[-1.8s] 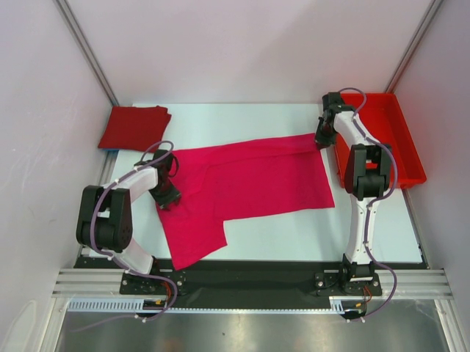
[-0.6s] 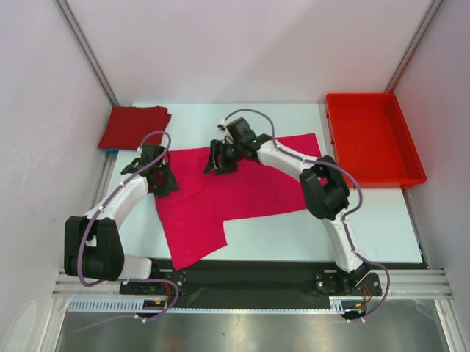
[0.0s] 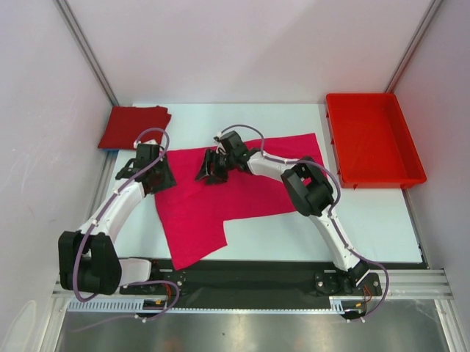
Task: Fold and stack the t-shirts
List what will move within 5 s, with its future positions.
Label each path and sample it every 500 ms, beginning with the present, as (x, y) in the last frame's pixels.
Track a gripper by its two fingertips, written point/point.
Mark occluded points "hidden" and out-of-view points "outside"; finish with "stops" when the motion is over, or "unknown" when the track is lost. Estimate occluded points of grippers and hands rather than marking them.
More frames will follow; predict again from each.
robot's left gripper: (164, 187)/(173, 184) (159, 187)/(171, 183) (163, 190)/(175, 186) (169, 194)/(181, 190) (175, 192)/(178, 191) (167, 167)/(167, 167) (164, 162)/(164, 162) (164, 158)/(164, 158) (164, 160)/(164, 160) (157, 172)/(169, 170) (165, 194)/(175, 189)
robot's right gripper: (196, 180)/(205, 184) (186, 173)/(193, 178) (177, 167)/(184, 173) (188, 161)/(194, 168) (205, 154)/(212, 160) (202, 177)/(204, 178) (198, 180)/(202, 182) (189, 173)/(194, 177) (191, 176)/(191, 176) (197, 181)/(197, 181) (203, 183)/(203, 183)

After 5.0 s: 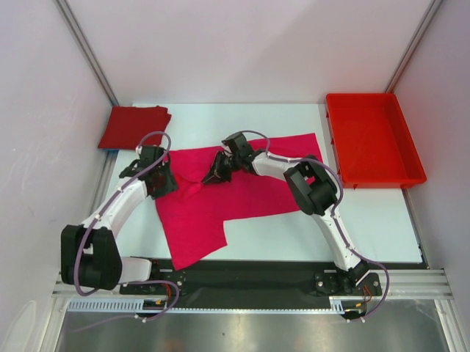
robot's left gripper: (165, 194)/(175, 189) (169, 200)/(180, 196) (168, 198)/(178, 193) (167, 198)/(167, 198) (155, 211)/(170, 203) (143, 173)/(159, 163) (145, 167)/(161, 157) (150, 164)/(164, 155) (156, 162)/(162, 158) (157, 157)/(157, 157) (150, 164)/(163, 156)
robot's right gripper: (203, 183)/(203, 183) (204, 183)/(206, 185) (207, 184)/(207, 184) (216, 188)/(216, 188) (219, 190)/(223, 192) (272, 145)/(281, 147) (297, 127)/(307, 130) (306, 132)/(319, 134) (309, 135)/(317, 136) (317, 130)/(317, 130) (308, 132)/(321, 132)

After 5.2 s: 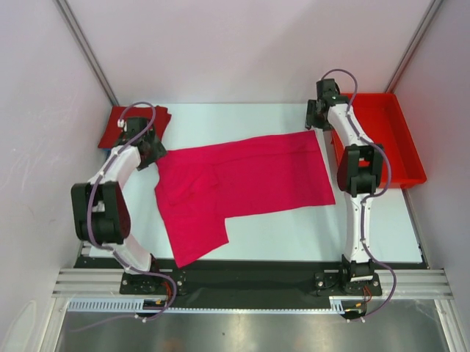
robot's left gripper: (148, 165)/(163, 156) (159, 207)/(171, 198) (168, 243)/(178, 236) (156, 233)/(163, 227) (165, 235)/(170, 232) (178, 244)/(182, 242) (183, 251)/(186, 249) (188, 252)/(189, 251) (177, 239)/(177, 239) (175, 240)/(175, 240) (170, 243)/(170, 243)
robot's right gripper: (310, 129)/(323, 130) (277, 167)/(290, 167) (252, 215)/(263, 213) (198, 233)/(198, 233) (198, 221)/(198, 221) (203, 201)/(203, 201) (209, 176)/(215, 175) (275, 178)/(281, 180) (317, 198)/(322, 200) (326, 207)/(333, 212) (332, 199)/(339, 205)

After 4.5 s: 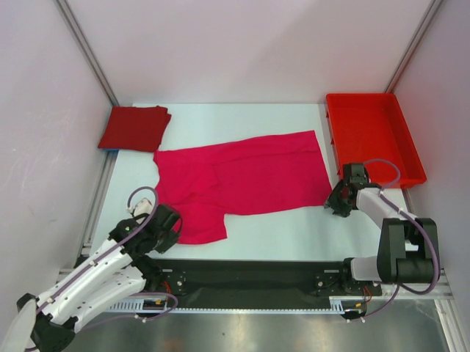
bright pink t-shirt: (237, 183) (237, 184) (237, 185) (237, 186) (240, 178) (241, 170) stops
robot's left gripper: (175, 240)/(175, 240) (169, 243)/(169, 243) (168, 237)/(168, 237) (165, 235)/(165, 235) (167, 185)/(167, 185) (166, 158)/(166, 158) (169, 145)/(169, 145) (166, 146)/(166, 146) (163, 148)/(163, 148) (169, 145)/(169, 145) (155, 140)/(175, 133)
robot's right gripper: (327, 207)/(334, 212) (332, 199)/(339, 205) (335, 202)/(335, 202) (333, 209)/(333, 209) (327, 175)/(327, 175) (326, 164)/(326, 164) (323, 161)/(323, 161) (323, 160)/(323, 160) (322, 159)/(322, 159) (322, 156)/(322, 156) (314, 148)/(325, 152)

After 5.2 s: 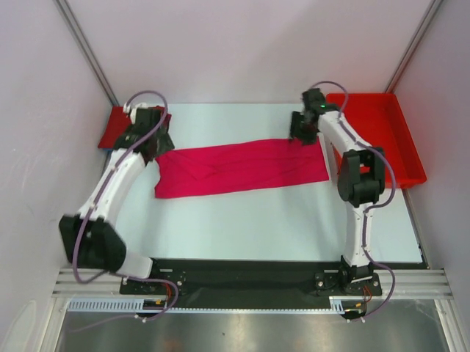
robot's left gripper: (149, 153)/(166, 146) (162, 187)/(170, 183) (162, 196)/(167, 192) (164, 198)/(168, 194) (165, 201)/(169, 198) (164, 203)/(168, 199) (159, 202)/(171, 190) (167, 199)/(177, 188) (169, 192)/(178, 181) (167, 194)/(177, 184) (160, 194)/(172, 182)
robot's right gripper: (289, 143)/(301, 145) (201, 162)/(213, 157) (194, 180)/(203, 173) (197, 181)/(202, 177) (205, 169)/(209, 166) (229, 137)/(236, 134) (252, 141)/(267, 137) (304, 165)/(315, 166) (323, 171)/(325, 171) (329, 180)/(330, 180) (316, 164)/(320, 164)

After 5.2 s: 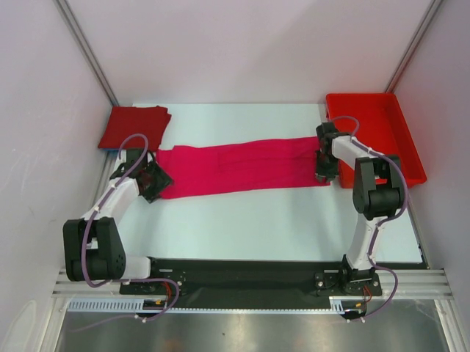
robot's left gripper: (161, 196)/(172, 185) (167, 170)/(178, 161) (173, 173)/(183, 165) (172, 176)/(183, 167) (172, 177)/(182, 168) (161, 176)/(175, 166) (163, 209)/(175, 193) (168, 216)/(175, 197) (163, 167)/(182, 152) (182, 167)/(200, 153) (188, 176)/(203, 161)
robot's right gripper: (321, 181)/(325, 182) (311, 146)/(323, 149) (312, 153)/(320, 156) (318, 156)/(321, 157) (323, 156)/(323, 156) (312, 153)/(328, 154) (262, 124)/(279, 120) (244, 133)/(257, 130) (247, 148)/(264, 141) (254, 156)/(268, 142) (257, 167)/(268, 152)

